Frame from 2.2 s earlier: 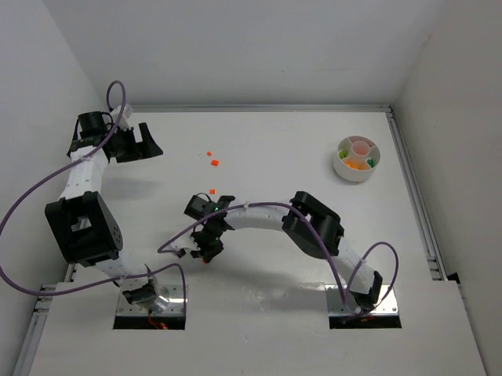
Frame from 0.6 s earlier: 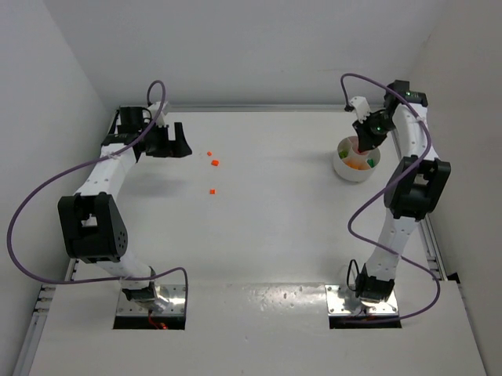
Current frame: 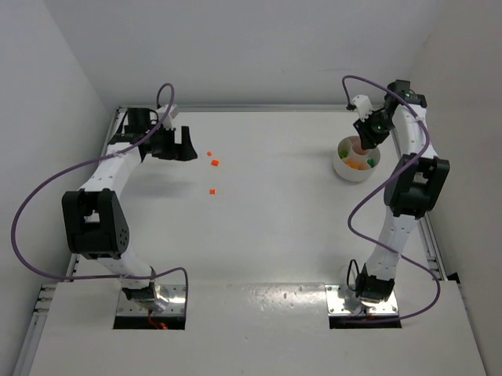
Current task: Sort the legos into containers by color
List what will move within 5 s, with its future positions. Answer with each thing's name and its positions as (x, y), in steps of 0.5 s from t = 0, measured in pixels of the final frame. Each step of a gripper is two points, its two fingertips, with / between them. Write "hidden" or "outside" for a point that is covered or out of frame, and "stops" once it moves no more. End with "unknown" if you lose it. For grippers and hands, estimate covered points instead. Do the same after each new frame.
robot's left gripper: (176, 153)/(197, 155) (185, 151)/(204, 155) (202, 150)/(216, 152) (204, 160)/(215, 159) (207, 155)/(216, 154) (209, 154)/(215, 153) (211, 153)/(213, 153) (232, 165)/(233, 165) (241, 178)/(242, 177) stops
robot's right gripper: (363, 148)/(367, 144) (348, 143)/(353, 137) (331, 150)/(347, 139) (345, 129)/(366, 121) (346, 136)/(361, 131) (340, 142)/(350, 138) (329, 148)/(337, 144) (302, 179)/(309, 172) (264, 190)/(268, 180) (248, 187)/(251, 177) (244, 186)/(248, 174)

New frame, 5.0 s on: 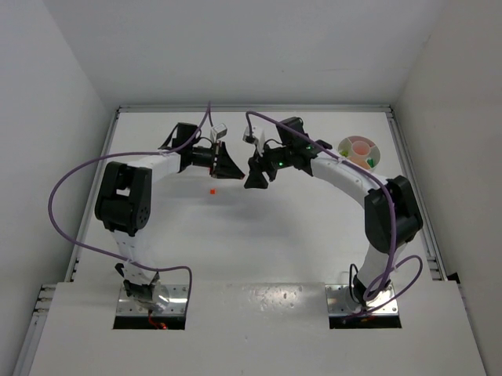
robot's left gripper: (244, 176)/(244, 175) (245, 178)/(246, 177) (245, 178)/(246, 177) (245, 179)/(246, 178) (232, 175)/(237, 164) (205, 145)/(223, 148) (203, 152)/(225, 159) (201, 154)/(223, 162) (202, 148)/(218, 156) (202, 159)/(211, 166) (206, 165)/(214, 173)
robot's right gripper: (244, 186)/(248, 174) (244, 184)/(248, 172) (242, 181)/(245, 175) (241, 181)/(242, 178) (249, 190)/(250, 187) (308, 172)/(311, 170) (358, 145)/(361, 144) (359, 150)/(366, 148) (352, 143)/(359, 140) (341, 140)/(347, 136) (338, 144)/(344, 141)

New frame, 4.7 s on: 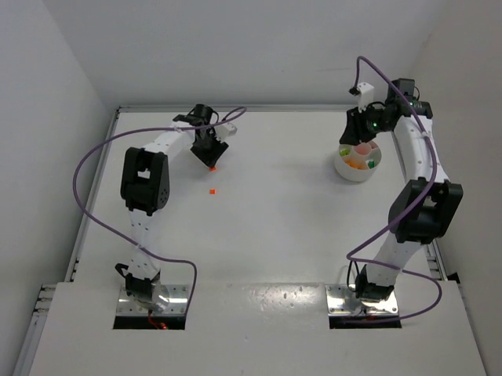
larger orange-red lego: (212, 168) (213, 170) (225, 170) (236, 170) (241, 175) hidden hidden hidden hidden hidden hidden
robot's left gripper: (205, 159)/(213, 167) (207, 164)/(214, 171) (212, 167)/(215, 169) (240, 167)/(241, 167) (242, 174)/(243, 172) (241, 167)/(241, 166) (241, 169)/(241, 167) (216, 166)/(223, 154) (208, 150)/(229, 151) (203, 152)/(225, 154) (200, 153)/(222, 156)
robot's right gripper: (340, 141)/(346, 138) (337, 145)/(343, 142) (331, 147)/(339, 143) (278, 179)/(285, 164) (246, 175)/(251, 161) (238, 179)/(241, 166) (237, 173)/(238, 168) (269, 173)/(272, 168) (363, 150)/(368, 147) (362, 149)/(368, 147) (358, 150)/(367, 146)

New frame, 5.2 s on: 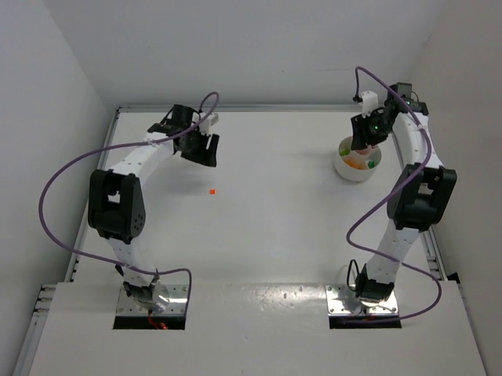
square orange-red lego: (213, 191) (213, 191) (213, 192) (214, 191) (221, 190) (234, 185) (237, 179) (238, 179) (240, 182) hidden hidden
robot's left gripper: (202, 159)/(216, 165) (208, 189)/(222, 195) (208, 193)/(219, 196) (211, 191)/(219, 193) (216, 193)/(219, 193) (239, 179)/(240, 177) (240, 177)/(240, 174) (241, 179)/(241, 177) (242, 180)/(242, 178) (242, 182)/(242, 180) (237, 189)/(242, 174)
robot's right gripper: (352, 148)/(361, 144) (345, 153)/(354, 148) (344, 155)/(353, 150) (344, 155)/(353, 151) (319, 176)/(326, 169) (275, 191)/(281, 179) (249, 191)/(253, 177) (240, 193)/(243, 179) (238, 193)/(240, 179) (238, 184)/(239, 178) (239, 180)/(239, 177)

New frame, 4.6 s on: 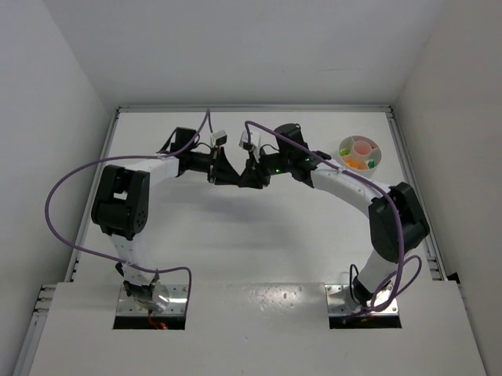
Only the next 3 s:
robot's left gripper: (242, 182)/(242, 180) (234, 185)/(239, 170) (199, 151)/(214, 144) (200, 157)/(223, 162) (194, 157)/(218, 163) (190, 154)/(214, 159) (165, 169)/(190, 170)
robot's right gripper: (238, 184)/(239, 179) (241, 182)/(241, 179) (299, 181)/(301, 179) (356, 145)/(358, 144) (359, 149)/(366, 146) (349, 146)/(366, 139) (346, 166)/(369, 159)

